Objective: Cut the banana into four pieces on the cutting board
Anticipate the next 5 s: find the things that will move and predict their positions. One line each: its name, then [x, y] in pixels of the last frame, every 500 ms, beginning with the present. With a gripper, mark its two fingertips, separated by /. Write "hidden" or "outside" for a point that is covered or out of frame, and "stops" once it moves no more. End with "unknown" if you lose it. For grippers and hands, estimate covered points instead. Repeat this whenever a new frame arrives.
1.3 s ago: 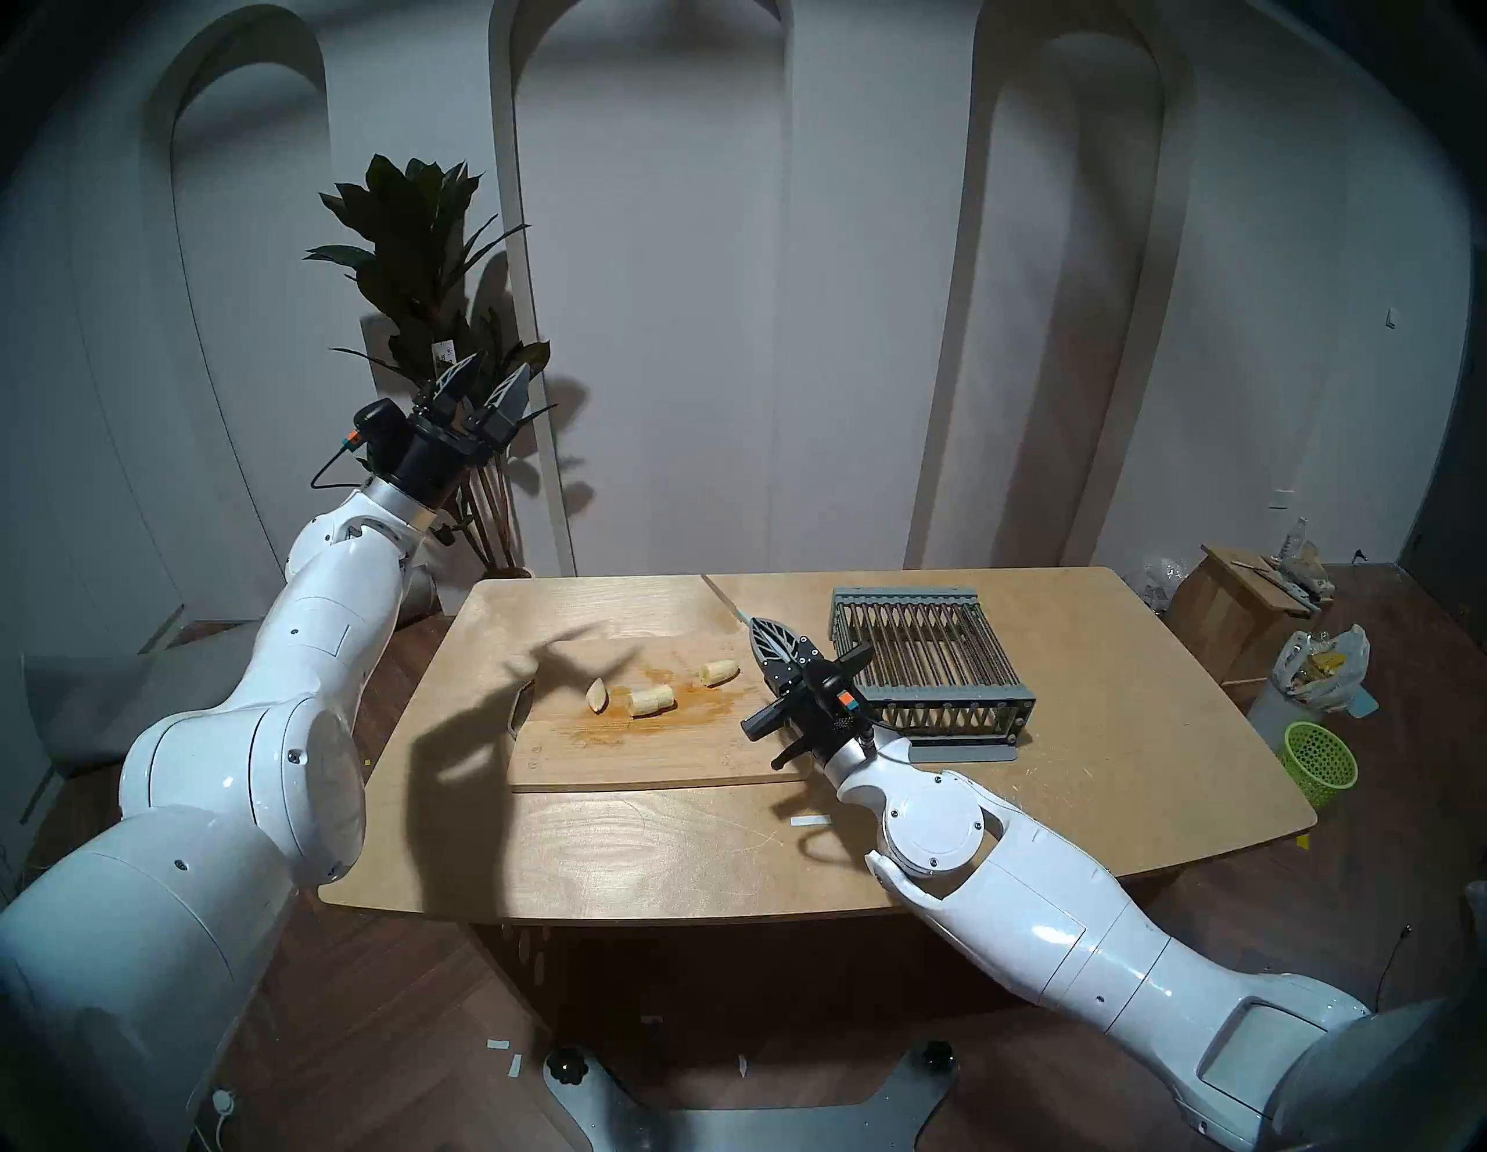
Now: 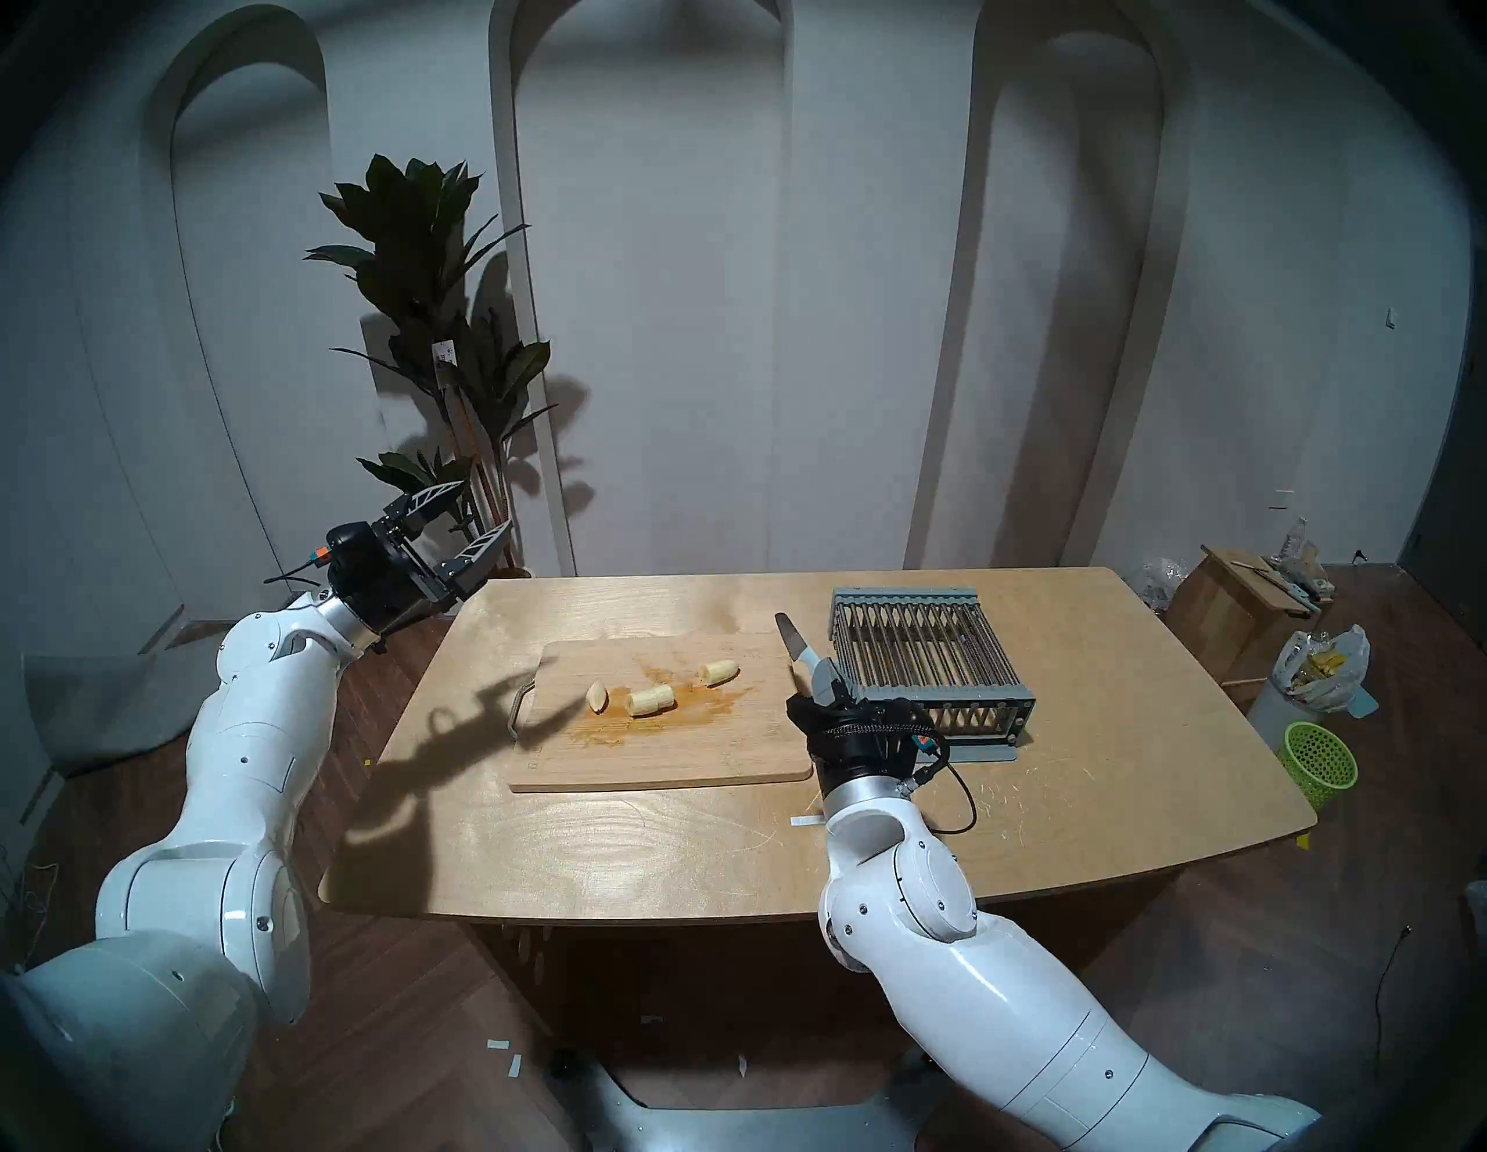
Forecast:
knife with light blue handle: [808, 660] [800, 671] [789, 680] [783, 678] [796, 672] [810, 686] [801, 696] [787, 687] [789, 710] stops
robot's left gripper: [458, 489]/[497, 526] [445, 489]/[486, 524] [432, 484]/[476, 514] [427, 493]/[475, 515] [420, 503]/[474, 519] [406, 518]/[466, 527] [398, 531]/[462, 535] stops
robot's right gripper: [819, 663]/[814, 659] [812, 673]/[809, 669] [797, 684]/[795, 679] [796, 676]/[794, 671] [800, 670]/[797, 666] [833, 685]/[830, 680] [811, 692]/[808, 687] [797, 674]/[794, 669] [802, 699]/[799, 694] [790, 708]/[788, 702] [776, 706]/[774, 700]

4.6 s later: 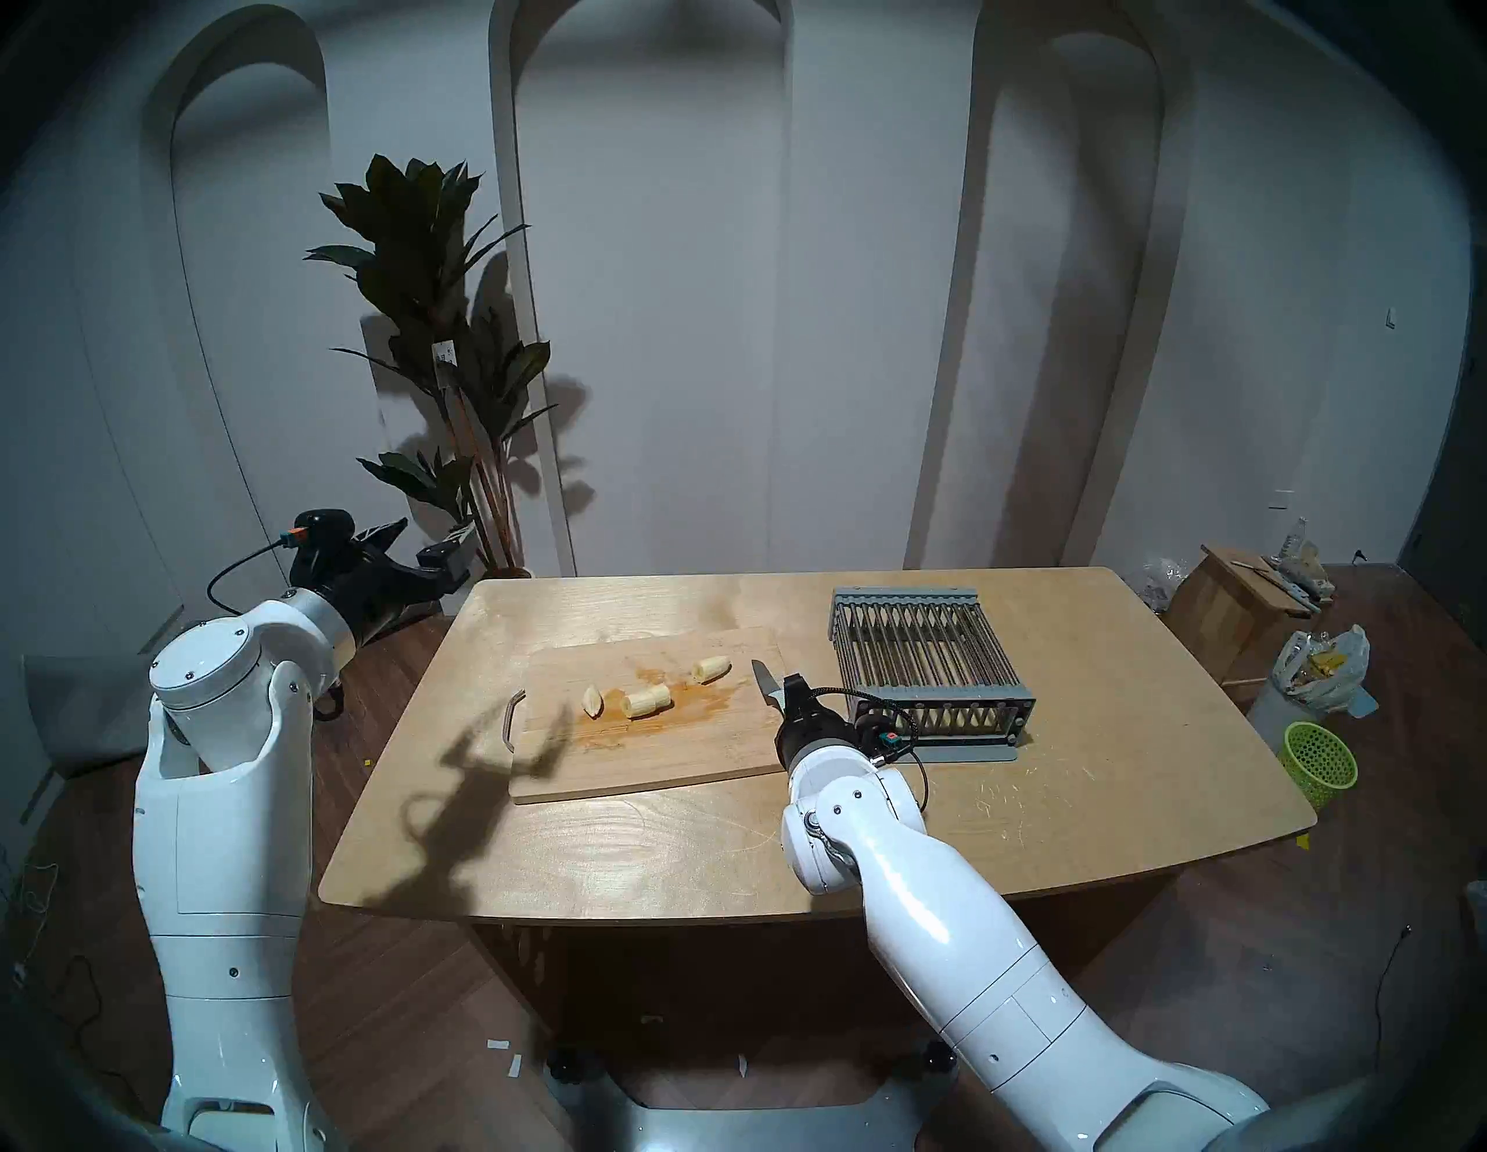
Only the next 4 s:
robot's right gripper: [786, 708]/[784, 702] [778, 708]/[776, 702] [796, 708]/[793, 703] [800, 739]/[788, 719] [814, 754]/[777, 702] [817, 679]/[766, 637] [906, 581]/[837, 560] [1045, 538]/[966, 533] [1102, 562]/[1027, 566]

